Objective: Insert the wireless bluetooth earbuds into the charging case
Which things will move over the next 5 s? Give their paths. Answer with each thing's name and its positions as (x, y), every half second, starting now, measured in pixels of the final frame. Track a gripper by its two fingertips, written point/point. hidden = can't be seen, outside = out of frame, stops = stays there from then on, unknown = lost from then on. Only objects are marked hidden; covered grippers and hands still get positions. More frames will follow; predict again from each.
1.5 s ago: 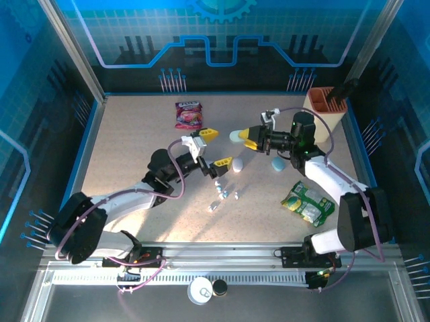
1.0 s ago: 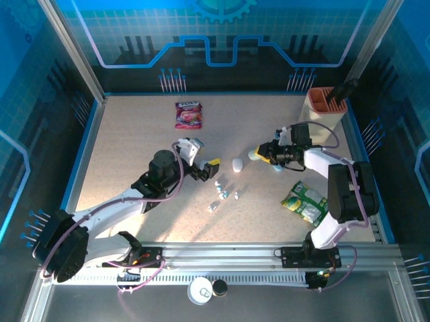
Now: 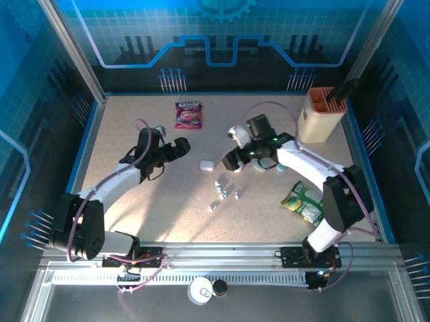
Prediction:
white charging case: (207, 165) (207, 166) (207, 166) (207, 165) (210, 158) (213, 158) (213, 156) (214, 153) (215, 150) stops
robot's left gripper: (168, 154)/(187, 145) (165, 167)/(180, 154) (164, 166)/(178, 153) (163, 165)/(178, 153) (192, 168)/(202, 160) (203, 166)/(210, 160) (212, 162)/(213, 161) (211, 152)/(213, 152) (216, 149)/(217, 152) (216, 146)/(217, 149) (214, 145)/(218, 155)
robot's right gripper: (225, 162)/(238, 151) (210, 174)/(213, 155) (209, 174)/(211, 160) (209, 173)/(210, 165) (212, 162)/(214, 153) (214, 167)/(216, 159) (213, 168)/(215, 160) (220, 159)/(224, 145) (225, 145)/(225, 138) (220, 154)/(219, 149) (220, 153)/(220, 151)

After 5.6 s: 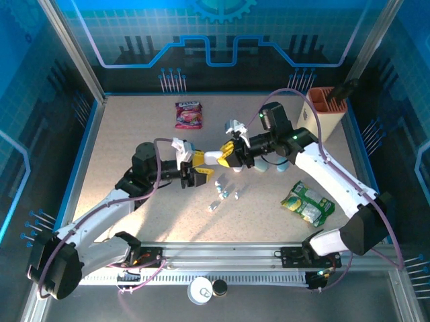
white charging case: (214, 158) (213, 157) (213, 157) (212, 156) (205, 145) (192, 130) (183, 128) (177, 127) (178, 127) stops
robot's left gripper: (211, 159)/(214, 171) (213, 160)/(215, 168) (215, 162)/(216, 165) (214, 162)/(215, 166) (209, 154)/(211, 157) (191, 133)/(194, 135) (179, 133)/(182, 135) (179, 134)/(182, 135) (182, 135)/(185, 137) stops
robot's right gripper: (219, 160)/(219, 157) (219, 162)/(219, 159) (218, 162)/(218, 154) (219, 148)/(223, 137) (229, 134)/(239, 126) (216, 166)/(228, 159) (209, 205)/(220, 196) (205, 213)/(216, 205) (204, 217)/(215, 209) (203, 220)/(212, 213) (201, 211)/(208, 205)

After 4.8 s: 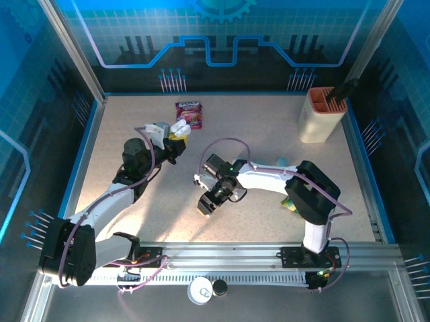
white charging case: (180, 128) (181, 129) (181, 129) (190, 136) (205, 149) (212, 156) stops
white earbud: hidden hidden (209, 213) (212, 192) (218, 161) (214, 155) (209, 159) stops
robot's left gripper: (183, 135)/(186, 137) (183, 135)/(186, 137) (184, 136)/(187, 138) (187, 139)/(189, 140) (206, 157)/(208, 159) (213, 163)/(214, 166) stops
robot's right gripper: (203, 212)/(210, 205) (204, 213)/(209, 208) (208, 211)/(209, 210) (213, 195)/(214, 192) (222, 155)/(224, 153) (216, 151)/(218, 149) (212, 156)/(213, 154) (209, 158)/(212, 154) (225, 149)/(235, 139) (240, 176)/(252, 175) (230, 194)/(241, 192)

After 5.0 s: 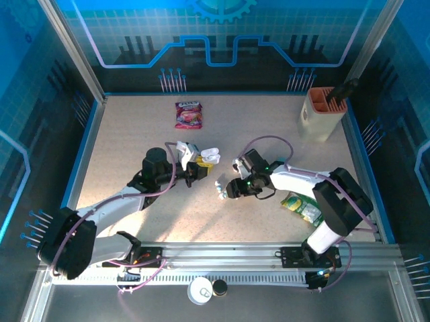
white earbud: hidden (236, 196) hidden hidden (238, 203) (238, 203) (238, 203) hidden (214, 150) (210, 149) (211, 152)
robot's right gripper: (230, 194)/(241, 192) (221, 193)/(232, 190) (225, 196)/(236, 193) (229, 204)/(240, 201) (228, 194)/(238, 191) (232, 199)/(237, 197) (234, 201)/(238, 200) (230, 182)/(233, 181) (219, 149)/(221, 147) (210, 143)/(212, 141) (212, 148)/(214, 146)

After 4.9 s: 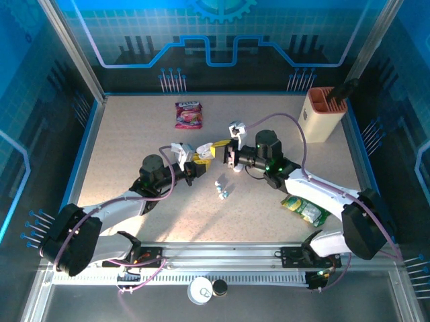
white charging case: (206, 151) (206, 150) (206, 151) (207, 151) (207, 151) (207, 151) (206, 152) (207, 154) (207, 155) (207, 155) (209, 161)
robot's right gripper: (212, 148)/(214, 146) (212, 150)/(216, 147) (211, 154)/(217, 148) (215, 150)/(221, 146) (218, 150)/(219, 149) (213, 150)/(215, 149) (208, 153)/(210, 151) (207, 150)/(213, 145) (206, 143)/(212, 140) (207, 150)/(213, 145) (219, 165)/(228, 153)

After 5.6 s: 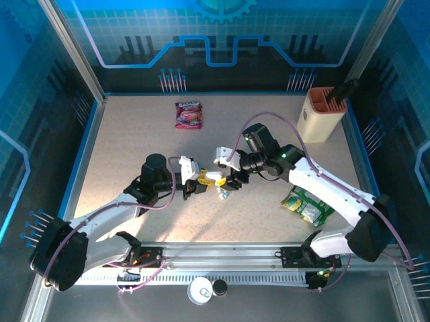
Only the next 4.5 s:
white charging case: (214, 176) (211, 168) (208, 160) (207, 155) stops
pale pink charging case: hidden hidden hidden (237, 164) (237, 164) (237, 164) (237, 164) hidden hidden (228, 161)
robot's left gripper: (213, 178)/(214, 182) (208, 166)/(214, 188) (191, 161)/(205, 183) (185, 161)/(202, 181) (185, 164)/(202, 183) (192, 165)/(207, 183) stops
robot's right gripper: (218, 183)/(219, 165) (215, 175)/(215, 172) (218, 153)/(219, 152) (205, 154)/(211, 154) (224, 137)/(238, 134) (247, 152)/(264, 147) (234, 165)/(249, 162) (231, 169)/(242, 167) (231, 170)/(240, 167) (228, 168)/(235, 162)

